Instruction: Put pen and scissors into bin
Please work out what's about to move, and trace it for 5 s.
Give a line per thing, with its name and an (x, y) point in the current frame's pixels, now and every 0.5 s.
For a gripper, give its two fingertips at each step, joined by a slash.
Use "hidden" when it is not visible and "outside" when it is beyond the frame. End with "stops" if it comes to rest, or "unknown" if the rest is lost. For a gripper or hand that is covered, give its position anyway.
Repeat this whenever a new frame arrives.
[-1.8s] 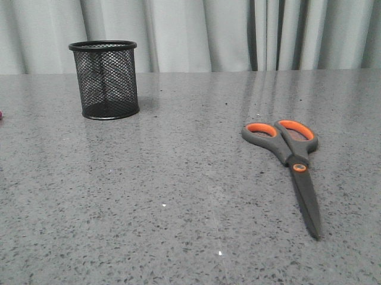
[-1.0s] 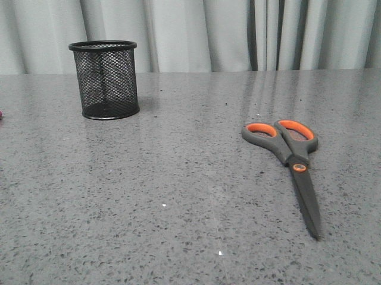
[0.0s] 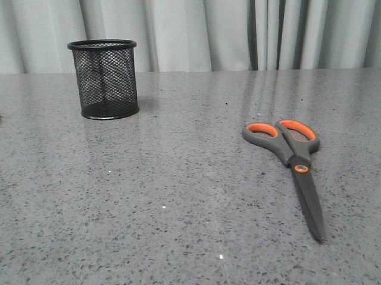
pink pen: hidden (1, 115) (1, 116) (1, 117) (7, 114) hidden hidden (111, 36) (110, 67) (107, 68) (107, 68)
robot's left gripper: outside outside outside outside outside outside outside (113, 16)/(120, 14) outside outside outside
robot's right gripper: outside outside outside outside outside outside outside outside outside outside (284, 125)/(322, 121)

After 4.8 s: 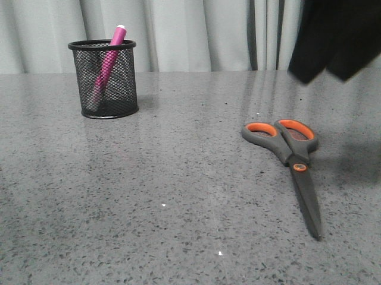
pink pen: (107, 68) (107, 68) (107, 68) (107, 68) (107, 68) (107, 68) (106, 68) (105, 68) (99, 67) (107, 68) (107, 68)
grey and orange scissors: (292, 159) (292, 159) (292, 158) (266, 84) hidden hidden hidden (90, 43) (85, 48) stops
robot's right gripper: (301, 75)/(334, 73) (281, 171)/(322, 165) (276, 163)/(310, 157) (279, 141)/(296, 136) outside outside (93, 4)/(108, 6) (85, 16)/(107, 18) outside outside outside

